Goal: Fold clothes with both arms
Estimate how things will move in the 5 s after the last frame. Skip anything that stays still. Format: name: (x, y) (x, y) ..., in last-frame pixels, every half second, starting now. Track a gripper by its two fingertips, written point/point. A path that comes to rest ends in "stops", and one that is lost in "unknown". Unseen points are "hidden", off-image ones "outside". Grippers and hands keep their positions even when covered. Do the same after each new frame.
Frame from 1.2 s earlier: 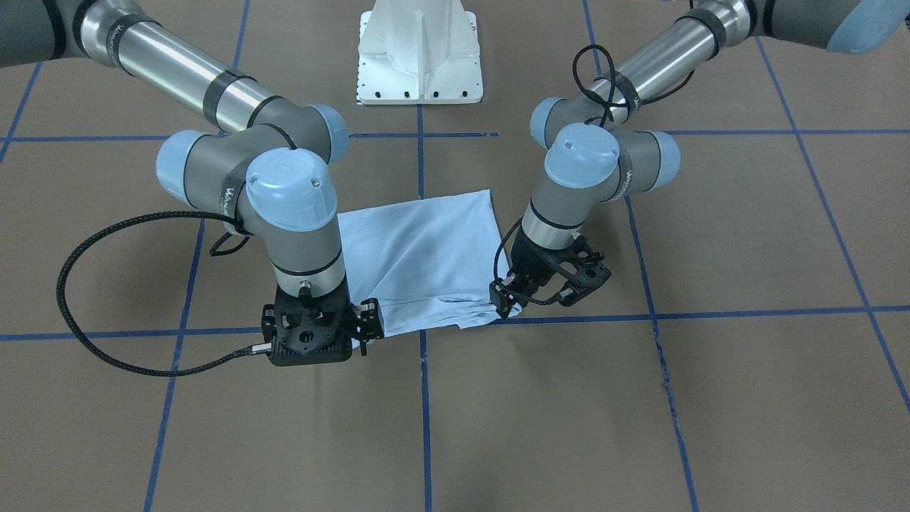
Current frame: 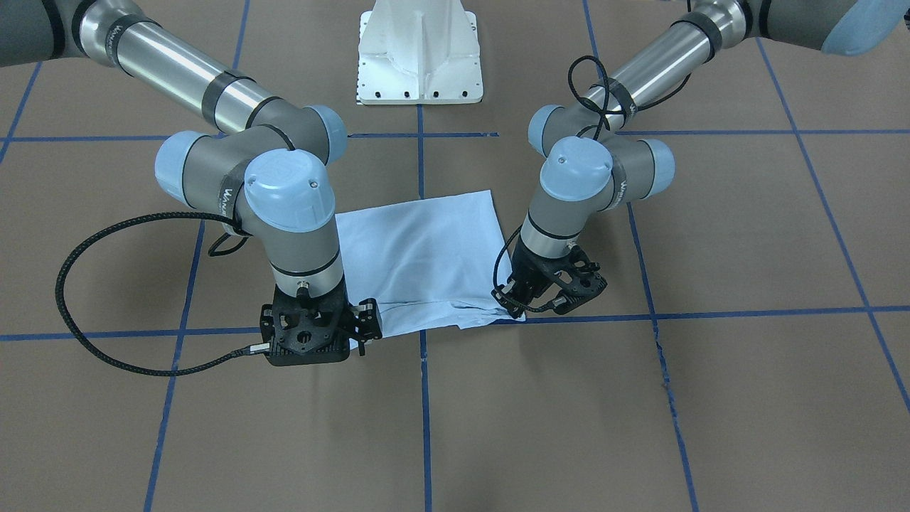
robot's left gripper: (513, 315)/(512, 315) (531, 331)/(531, 331) (545, 331)/(530, 335) (663, 297)/(610, 294) (850, 264)/(785, 249) outside outside outside/(905, 124) stops
robot's right gripper: (360, 350)/(300, 354) (360, 350)/(299, 354) (353, 351)/(292, 356) (239, 369)/(169, 381) outside outside outside outside stops

